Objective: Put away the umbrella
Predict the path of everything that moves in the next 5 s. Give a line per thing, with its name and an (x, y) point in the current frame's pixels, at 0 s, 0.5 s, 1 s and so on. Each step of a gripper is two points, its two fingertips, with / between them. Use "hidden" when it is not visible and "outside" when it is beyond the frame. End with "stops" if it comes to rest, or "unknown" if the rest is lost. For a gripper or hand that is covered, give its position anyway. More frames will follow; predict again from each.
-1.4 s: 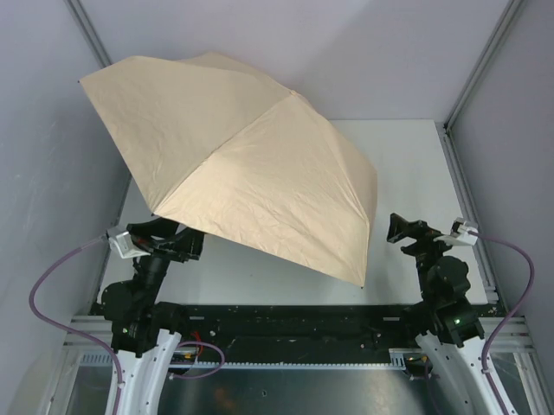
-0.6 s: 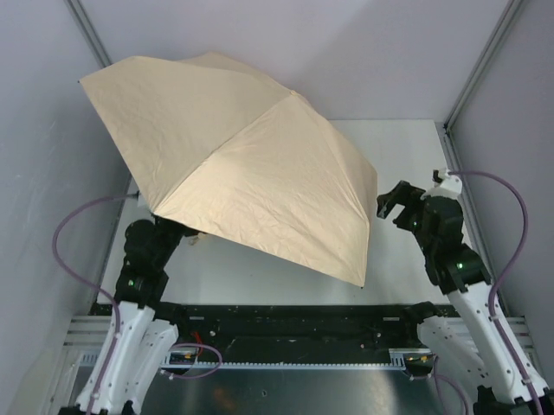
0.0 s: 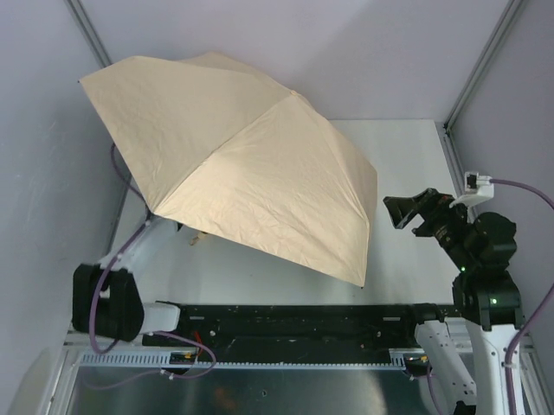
beige umbrella with black lining: (240, 163) (232, 140) (224, 117) (217, 94) (216, 102) (219, 115) (232, 116) (259, 112) (277, 117) (283, 119) (296, 118)
robot's left gripper: (234, 170)/(255, 172) (282, 176)/(283, 177) (261, 147)/(262, 147) (255, 144)/(256, 143) (249, 157)/(250, 157) (259, 174)/(260, 174) (245, 187)/(252, 184) (254, 165)/(256, 150) (279, 128)/(274, 121) (284, 121)/(280, 116) (294, 117)/(290, 113)
robot's right gripper: (386, 197)/(413, 200) (392, 210)/(420, 211) (419, 217)/(452, 232) (317, 257)/(337, 248) (248, 257)/(270, 238) (238, 245)/(251, 236) (249, 246)/(258, 241) (264, 244)/(269, 241) (268, 260)/(272, 254) (270, 261)/(274, 255) (273, 260)/(278, 254)

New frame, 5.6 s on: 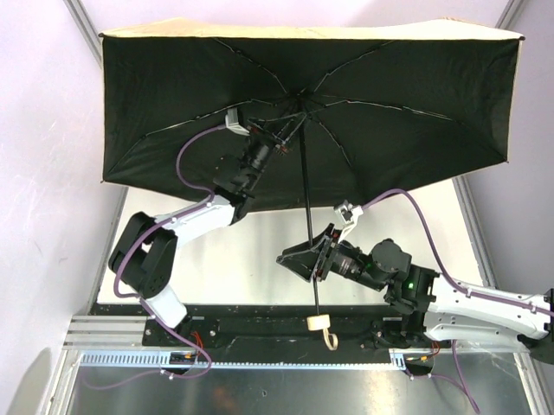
beige umbrella with black lining: (306, 116) (307, 116) (299, 112) (287, 133) (271, 174) (268, 159) (268, 155) (263, 173) (235, 156) (245, 146) (293, 140)
robot's left gripper: (308, 118)/(305, 113) (307, 116)/(305, 111) (307, 103)/(307, 102) (289, 122)/(290, 122) (280, 137)/(280, 137) (279, 123)/(280, 122) (279, 130)/(280, 129) (265, 142)/(266, 142) (257, 144)/(258, 144) (267, 152)/(267, 152) (281, 227)/(287, 232)
robot's right gripper: (278, 259)/(282, 252) (280, 259)/(285, 252) (289, 243)/(296, 238) (278, 206)/(284, 204) (275, 212)/(279, 211) (285, 240)/(293, 236) (286, 254)/(286, 254) (276, 249)/(276, 249) (273, 242)/(274, 242) (272, 231)/(273, 230) (271, 166)/(272, 165)

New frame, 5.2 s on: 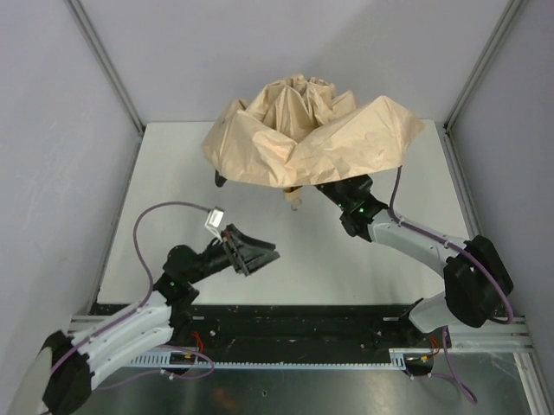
beige umbrella with black lining: (310, 137) (317, 166) (315, 189) (324, 192) (326, 187) (311, 182) (281, 181) (266, 180) (264, 183) (261, 188) (262, 191)
robot's left gripper: (275, 245)/(279, 252) (230, 201)/(228, 242) (254, 165)/(277, 172) (289, 159)/(311, 165) (307, 157)/(310, 159) (263, 142)/(268, 142) (238, 150)/(243, 148) (240, 155)/(245, 154) (236, 154)/(242, 154) (234, 172)/(239, 173) (228, 170)/(233, 171)
robot's right gripper: (277, 156)/(278, 155) (289, 193)/(290, 192) (288, 203)/(288, 202) (286, 213)/(287, 212) (288, 217)/(289, 214) (298, 243)/(316, 229) (276, 260)/(294, 238) (284, 224)/(299, 199) (255, 258)/(265, 230) (252, 212)/(258, 206) (268, 241)/(272, 223)

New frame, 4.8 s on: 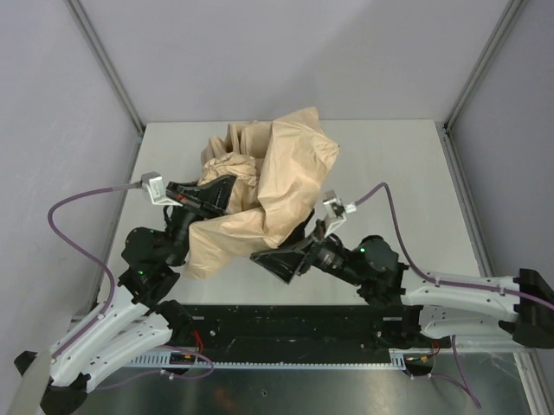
beige umbrella with black lining: (261, 191) (262, 190) (259, 185) (258, 184) (259, 195) (265, 208) (265, 222) (267, 225) (272, 226) (273, 224) (273, 222)
robot's left gripper: (229, 170)/(233, 171) (231, 168)/(235, 169) (235, 163)/(239, 163) (230, 159)/(234, 159) (227, 166)/(231, 167) (243, 188)/(247, 193) (257, 204)/(260, 210) (261, 208)/(263, 215) (259, 214)/(261, 221) (252, 219)/(255, 227) (246, 222)/(248, 230)
robot's right gripper: (251, 252)/(257, 232) (262, 234)/(263, 231) (235, 266)/(236, 264) (220, 289)/(220, 289) (265, 292)/(272, 270) (318, 231)/(331, 208) (290, 226)/(294, 219) (263, 234)/(270, 222) (329, 251)/(340, 227) (341, 229)/(358, 229) (318, 222)/(319, 221)

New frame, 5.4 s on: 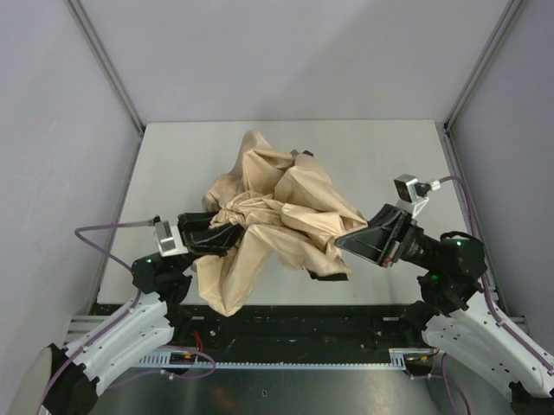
beige umbrella with black lining: (274, 220) (273, 218) (271, 217) (267, 214) (255, 209) (251, 205) (250, 207) (253, 215) (256, 223) (258, 229) (257, 232)
robot's left gripper: (247, 206)/(250, 213) (242, 197)/(245, 203) (242, 194)/(245, 200) (243, 190)/(247, 196) (224, 179)/(227, 183) (213, 173)/(217, 176) (226, 180)/(231, 186) (231, 184)/(235, 190) (229, 185)/(233, 191) (230, 201)/(234, 209) (236, 208)/(239, 217)
robot's right gripper: (333, 237)/(333, 237) (347, 244)/(334, 230) (337, 245)/(336, 240) (305, 245)/(302, 247) (287, 311)/(287, 311) (293, 282)/(291, 261) (337, 210)/(342, 215) (309, 233)/(315, 235) (312, 274)/(312, 274) (306, 304)/(306, 303) (340, 270)/(344, 252)

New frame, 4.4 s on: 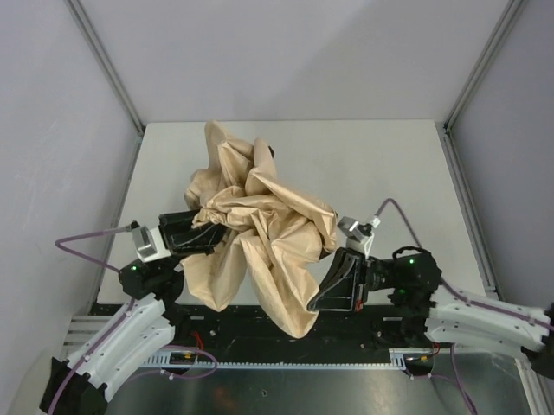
beige umbrella with black lining: (258, 229) (257, 232) (255, 235) (248, 240) (255, 240) (262, 239) (265, 244) (270, 244) (274, 243) (261, 237) (259, 228)
robot's left gripper: (230, 201)/(234, 209) (236, 208)/(239, 217) (235, 203)/(238, 210) (248, 212)/(249, 219) (262, 219)/(263, 226) (280, 218)/(279, 225) (291, 227)/(290, 235) (294, 215)/(294, 222) (290, 199)/(293, 229) (241, 189)/(254, 206) (260, 199)/(260, 200)
robot's right gripper: (306, 305)/(306, 304) (339, 271)/(344, 252) (295, 261)/(301, 236) (270, 258)/(277, 228) (257, 256)/(268, 225) (258, 247)/(270, 219) (262, 257)/(264, 227) (269, 239)/(269, 231) (281, 249)/(282, 239) (289, 245)/(289, 245) (282, 252)/(294, 232)

